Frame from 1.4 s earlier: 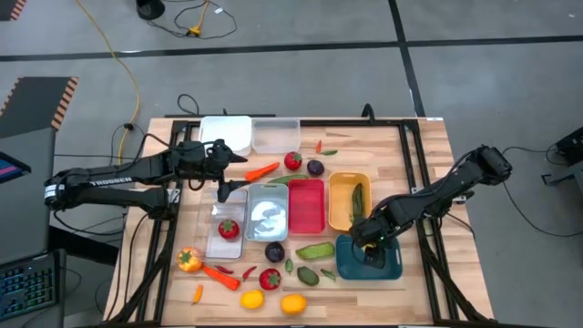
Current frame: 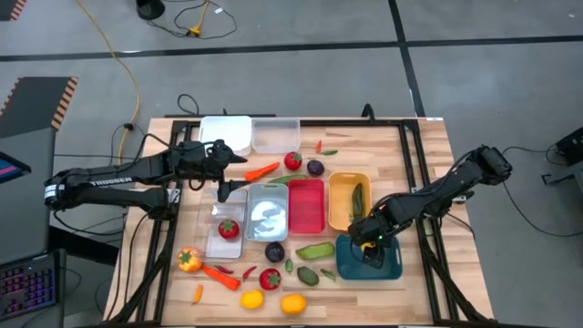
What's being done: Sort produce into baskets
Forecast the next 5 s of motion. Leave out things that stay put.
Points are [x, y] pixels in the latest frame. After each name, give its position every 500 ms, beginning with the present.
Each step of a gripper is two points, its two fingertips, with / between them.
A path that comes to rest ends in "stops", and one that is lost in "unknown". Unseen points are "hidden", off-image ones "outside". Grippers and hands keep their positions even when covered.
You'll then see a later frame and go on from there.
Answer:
yellow lemon: [366, 244] [366, 244] [366, 244] [363, 246] [355, 254] [350, 251] stops
robot's right gripper: [370, 258]/[375, 245] [370, 258]/[374, 245] [370, 258]/[374, 245] [370, 259]/[376, 247] [372, 268]/[380, 250] [382, 240]/[394, 226] [384, 222]/[397, 206] [380, 221]/[391, 203] stops

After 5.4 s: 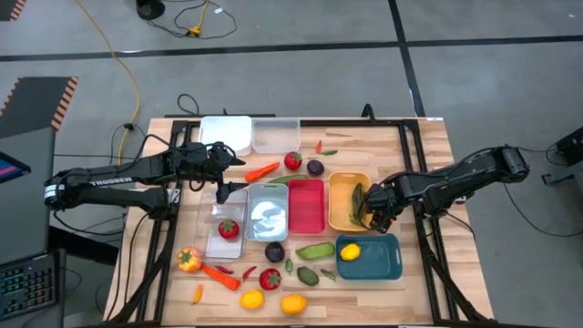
red-orange bell pepper: [383, 215] hidden hidden [363, 188] [337, 183] [320, 181] [318, 183] [322, 195] [324, 202] stops
robot's left gripper: [246, 164]/[249, 184] [246, 164]/[249, 184] [246, 164]/[249, 184] [247, 163]/[250, 183] [255, 150]/[257, 173] [274, 167]/[272, 192] [297, 168]/[296, 194] [324, 182]/[317, 206] [330, 193]/[322, 215] stops
robot's right gripper: [380, 219]/[390, 205] [386, 216]/[396, 201] [384, 209]/[395, 194] [360, 196]/[370, 181] [332, 183]/[339, 169] [321, 186]/[325, 173] [319, 186]/[326, 181] [324, 198]/[328, 193] stops

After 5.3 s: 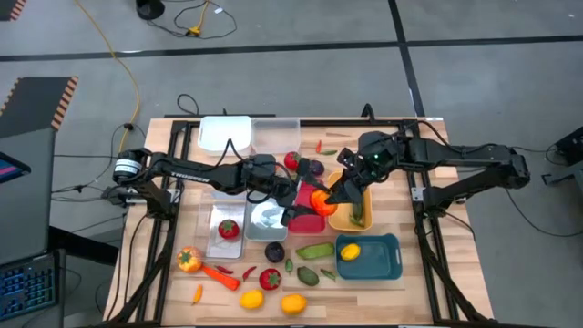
red-orange bell pepper: [324, 202] [302, 205] [247, 200] [216, 202] [216, 202] [215, 212] [223, 211] [229, 208] stops
robot's left gripper: [329, 193]/[322, 212] [313, 198]/[305, 217] [247, 190]/[247, 208] [217, 193]/[220, 210] [217, 192]/[221, 209] [207, 193]/[211, 216] [188, 201]/[196, 223] [182, 220]/[194, 240] [173, 241]/[185, 264] [176, 244]/[184, 269] [179, 247]/[187, 271]
robot's right gripper: [325, 200]/[328, 190] [329, 182]/[333, 166] [332, 178]/[338, 161] stops

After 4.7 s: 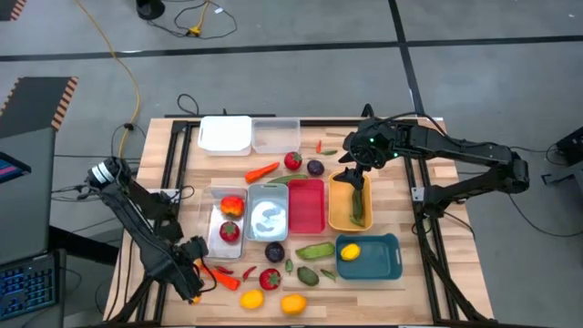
red-yellow pomegranate: [189, 260] [189, 260] [189, 260] hidden hidden hidden hidden [217, 236] [216, 232] [214, 239] [213, 244]
robot's left gripper: [179, 243]/[186, 268] [177, 243]/[186, 267] [183, 248]/[191, 270] [183, 248]/[192, 270] [179, 253]/[186, 271] [178, 264]/[185, 283] [203, 250]/[209, 272] [212, 225]/[217, 248] [213, 215]/[220, 241] [224, 183]/[228, 209] [243, 143]/[246, 169]
robot's right gripper: [332, 178]/[338, 162] [333, 178]/[338, 162] [333, 178]/[338, 162] [332, 178]/[338, 162] [332, 178]/[338, 162] [332, 178]/[338, 162] [332, 175]/[339, 159] [332, 175]/[338, 158] [331, 173]/[339, 156] [319, 165]/[329, 149] [311, 161]/[322, 147]

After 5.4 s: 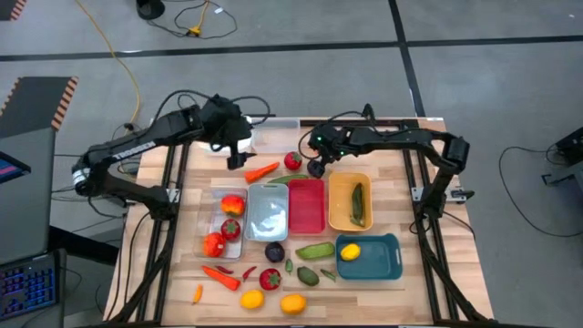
robot's left gripper: [254, 129]/[256, 154] [263, 134]/[264, 156] stops
robot's right gripper: [309, 166]/[319, 152] [310, 171]/[318, 158] [313, 170]/[321, 157] [325, 172]/[328, 157] [323, 176]/[322, 160] [322, 175]/[320, 159] [323, 178]/[321, 162] [324, 182]/[322, 168] [325, 180]/[324, 168] [321, 170]/[320, 157] [314, 190]/[312, 175]

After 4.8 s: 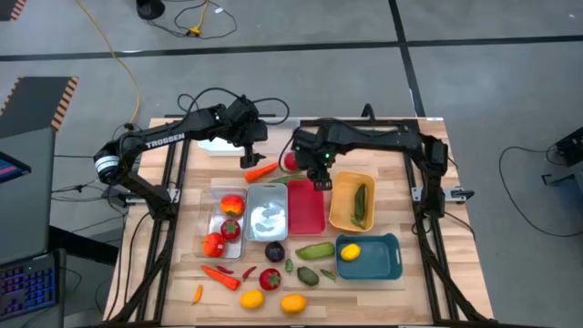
robot's left gripper: [264, 134]/[265, 157] [263, 135]/[263, 158] [258, 140]/[260, 161] [260, 150]/[262, 168] [256, 156]/[258, 169] [253, 158]/[256, 171] [249, 161]/[252, 173] [252, 159]/[256, 171] [257, 156]/[261, 168] [260, 163]/[263, 175] [260, 166]/[261, 172]
robot's right gripper: [315, 180]/[314, 165] [313, 199]/[310, 184] [313, 202]/[310, 186] [314, 200]/[311, 180] [323, 182]/[322, 162] [325, 167]/[326, 148] stops

